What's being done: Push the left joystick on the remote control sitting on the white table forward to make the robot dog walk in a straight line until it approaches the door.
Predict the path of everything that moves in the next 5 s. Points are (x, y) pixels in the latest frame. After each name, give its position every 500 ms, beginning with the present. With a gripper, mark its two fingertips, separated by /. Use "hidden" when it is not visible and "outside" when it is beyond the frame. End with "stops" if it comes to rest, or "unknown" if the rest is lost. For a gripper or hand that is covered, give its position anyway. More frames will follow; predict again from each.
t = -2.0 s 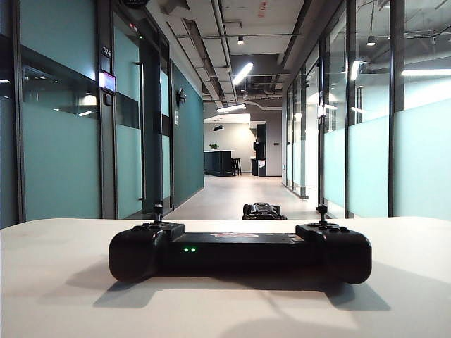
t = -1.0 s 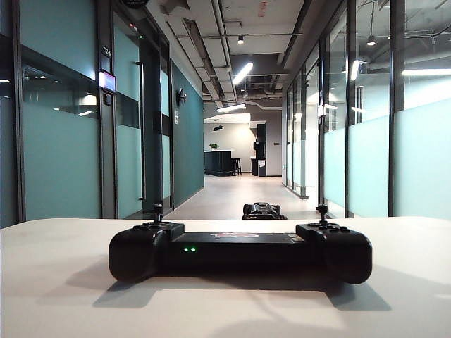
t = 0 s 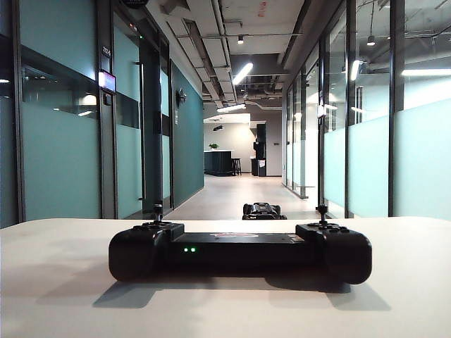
black remote control: (240, 252) (240, 252) (240, 252) (240, 252) (240, 252) (240, 252) (237, 252) (234, 252) (256, 252) (263, 250) (264, 250)
robot's left gripper: outside (61, 36)/(61, 36) (140, 70)/(140, 70) (140, 83)/(140, 83) (142, 79)/(142, 79) (143, 78)/(143, 78) (143, 79)/(143, 79) (146, 77)/(146, 77) (150, 85)/(150, 85) (168, 165)/(168, 165) (184, 202)/(184, 202)
robot's right gripper: outside (406, 26)/(408, 27) (357, 102)/(360, 103) (327, 164)/(354, 170) (325, 223)/(398, 231) (307, 250)/(376, 256) (287, 272)/(354, 280) (302, 275)/(344, 278) (336, 271)/(381, 272) (338, 272)/(385, 274) (338, 272)/(385, 274)

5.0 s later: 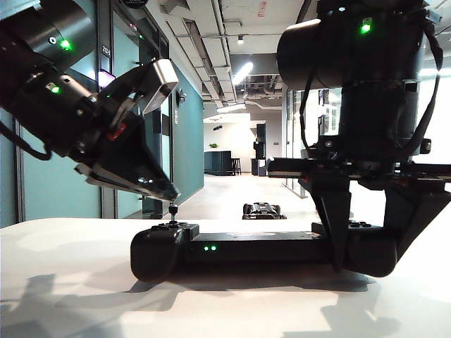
black robot dog: (263, 213) (263, 213) (262, 213) (261, 211) (261, 207) (261, 202) (262, 199) (263, 195) (263, 192) stops
robot's left gripper: (183, 202)/(183, 202) (189, 220)/(189, 220) (194, 224)/(194, 224) (195, 222)/(195, 222) (196, 220)/(196, 220) (196, 220)/(196, 220) (196, 220)/(196, 220) (196, 220)/(196, 220) (199, 201)/(199, 201) (148, 49)/(148, 49) outside
robot's right gripper: (338, 272)/(385, 274) (338, 272)/(384, 274) (339, 273)/(385, 275) (338, 273)/(385, 275) (339, 273)/(385, 275) (339, 273)/(385, 275) (339, 273)/(385, 275) (339, 273)/(385, 275) (339, 273)/(386, 275) (326, 273)/(396, 272) (321, 205)/(395, 201)

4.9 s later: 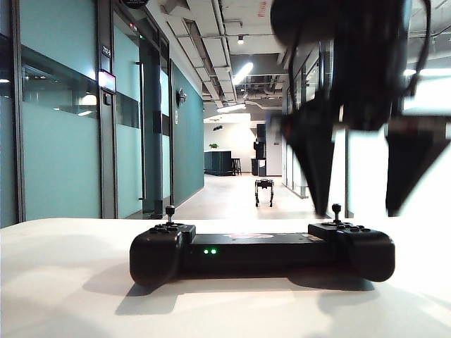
robot's right gripper: (320, 225)/(394, 221) (372, 77)/(375, 78) outside outside stops

